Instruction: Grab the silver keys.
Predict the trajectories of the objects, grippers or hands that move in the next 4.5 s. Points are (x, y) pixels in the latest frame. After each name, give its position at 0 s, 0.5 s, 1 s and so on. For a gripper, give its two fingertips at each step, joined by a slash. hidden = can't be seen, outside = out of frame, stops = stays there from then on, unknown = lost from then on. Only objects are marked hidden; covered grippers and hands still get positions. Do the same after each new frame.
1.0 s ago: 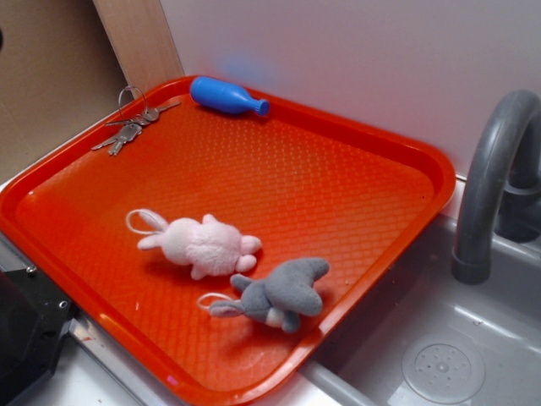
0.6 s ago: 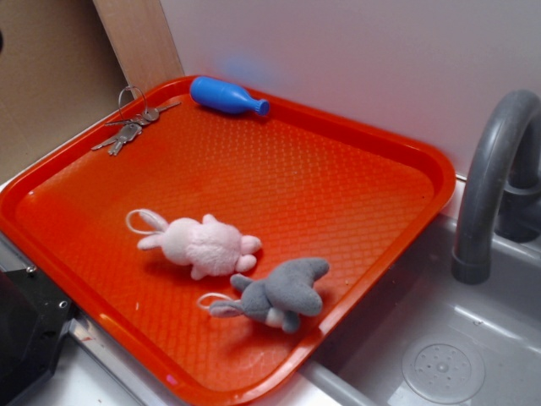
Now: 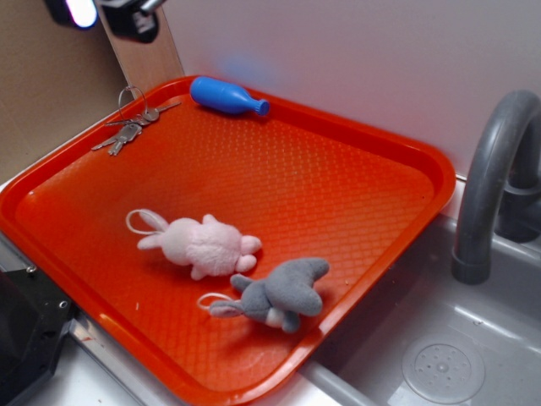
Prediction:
silver keys on a ring: (132, 125) (132, 125) (132, 125) (132, 125) (132, 125) (132, 125) (133, 126) (135, 127) (138, 128) (60, 80)
robot's right gripper: (101, 24)/(149, 33) (72, 19)/(126, 20) (43, 39)/(93, 31) (67, 60)/(112, 48) (94, 80)/(139, 71) (119, 92)/(163, 86) (138, 111)/(167, 109) (168, 108)/(180, 108) (147, 100)/(159, 99) (65, 26)/(75, 26)

